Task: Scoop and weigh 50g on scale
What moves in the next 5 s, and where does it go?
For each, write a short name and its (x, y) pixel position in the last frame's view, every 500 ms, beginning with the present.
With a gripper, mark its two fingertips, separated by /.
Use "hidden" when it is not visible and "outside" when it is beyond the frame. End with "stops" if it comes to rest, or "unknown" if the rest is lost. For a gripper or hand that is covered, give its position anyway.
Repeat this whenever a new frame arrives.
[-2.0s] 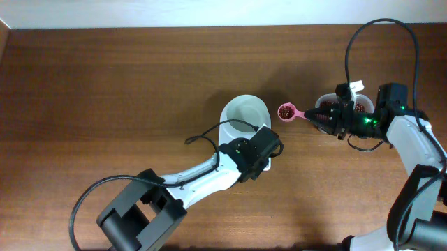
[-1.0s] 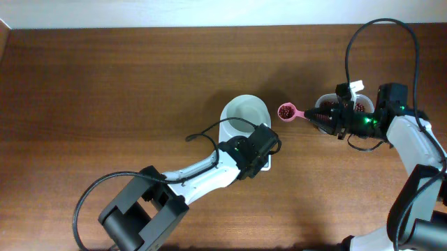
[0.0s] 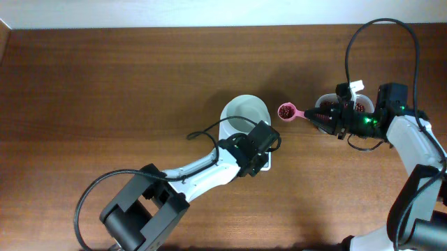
pink measuring scoop: (292, 113) (292, 113) (292, 113) (293, 111) (293, 111) (293, 111) (293, 111) (293, 111) (285, 114) (271, 116) (265, 111)
robot's left gripper: (252, 152)/(252, 152) (251, 154)/(251, 154) (233, 141)/(241, 148) (219, 135)/(223, 138) (203, 126)/(233, 147) (193, 134)/(212, 167) (186, 131)/(206, 163) stops
robot's right gripper: (305, 113)/(305, 114) (305, 113)/(305, 114) (305, 114)/(305, 114) (306, 112)/(306, 112) (306, 112)/(306, 112) (306, 112)/(306, 112) (306, 112)/(306, 112) (306, 112)/(306, 112) (306, 112)/(306, 112) (275, 122)/(275, 122) (277, 112)/(277, 112)

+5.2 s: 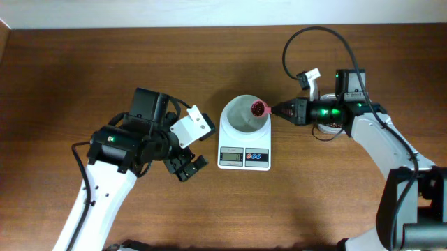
pink measuring scoop: (263, 109) (263, 105) (254, 107) (249, 109) (252, 106) (253, 108) (259, 109) (261, 109) (264, 107) (317, 95) (346, 113)
robot's right gripper: (273, 109)/(273, 109) (272, 106)/(272, 106) (264, 107)/(265, 107) (258, 109)/(258, 109) (261, 107)/(261, 107) (260, 109)/(261, 108) (269, 109)/(269, 109) (269, 110)/(269, 110) (262, 114)/(262, 114) (335, 99)/(335, 99) (341, 119)/(341, 119)

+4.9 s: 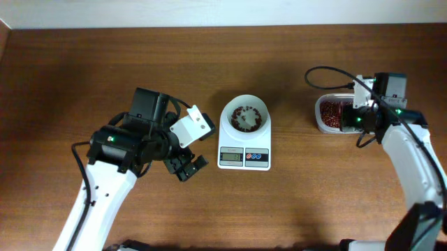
pink measuring scoop: (345, 114) (351, 111) (357, 109) (365, 106) (326, 101) (289, 107) (271, 107) (258, 108) (256, 106) (258, 102) (258, 99)
robot's right gripper: (345, 115)/(346, 115) (344, 119)/(344, 119) (362, 114)/(362, 114) (375, 111)/(375, 111) (332, 104)/(332, 104) (297, 111)/(297, 111) (285, 108)/(285, 108) (264, 111)/(264, 111) (265, 109)/(265, 109) (260, 110)/(260, 109) (259, 111)/(259, 111)

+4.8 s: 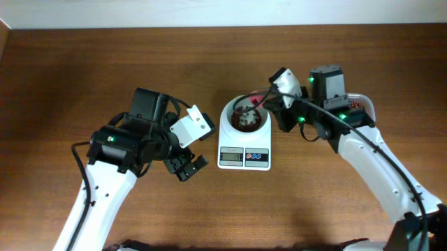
pink measuring scoop: (259, 100) (257, 98) (293, 118) (302, 123) hidden hidden hidden hidden (348, 121) (352, 117) (357, 112)
robot's right gripper: (265, 104)/(265, 104) (263, 105)/(263, 105) (298, 126)/(299, 126) (301, 133)/(301, 133) (340, 121)/(341, 121) (355, 110)/(355, 110) (362, 112)/(362, 112) (342, 121)/(342, 121) (344, 121)/(344, 121) (357, 122)/(357, 122) (359, 117)/(359, 117)

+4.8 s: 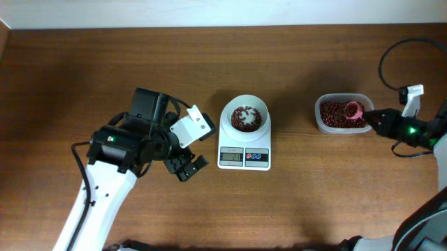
pink measuring scoop: (356, 112) (359, 113) (364, 110) (335, 108) (297, 108) (259, 107) (256, 105) (254, 102) (252, 100) (255, 104) (251, 106)
robot's right gripper: (364, 115)/(364, 115) (361, 113)/(362, 113) (370, 113)/(370, 113) (369, 107)/(369, 107) (308, 100)/(308, 100) (268, 108)/(268, 108) (263, 108)/(263, 108) (263, 106)/(264, 105) (261, 103)/(262, 103) (262, 108)/(262, 107) (258, 109)/(258, 109)

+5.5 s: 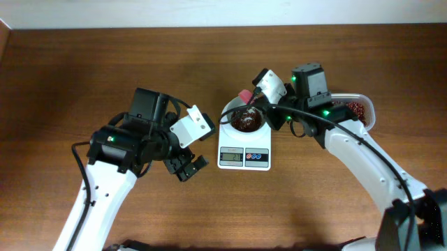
pink measuring scoop: (248, 98) (338, 84) (340, 111) (345, 115) (353, 108) (321, 103) (266, 107) (257, 104) (259, 100) (256, 98) (254, 98)
robot's right gripper: (255, 102)/(255, 102) (338, 91)/(339, 91) (342, 119)/(342, 119) (356, 117)/(356, 117) (363, 111)/(363, 111) (325, 105)/(325, 105) (266, 109)/(266, 109) (267, 104)/(267, 104) (267, 103)/(267, 103) (262, 101)/(263, 101) (258, 103)/(258, 103)

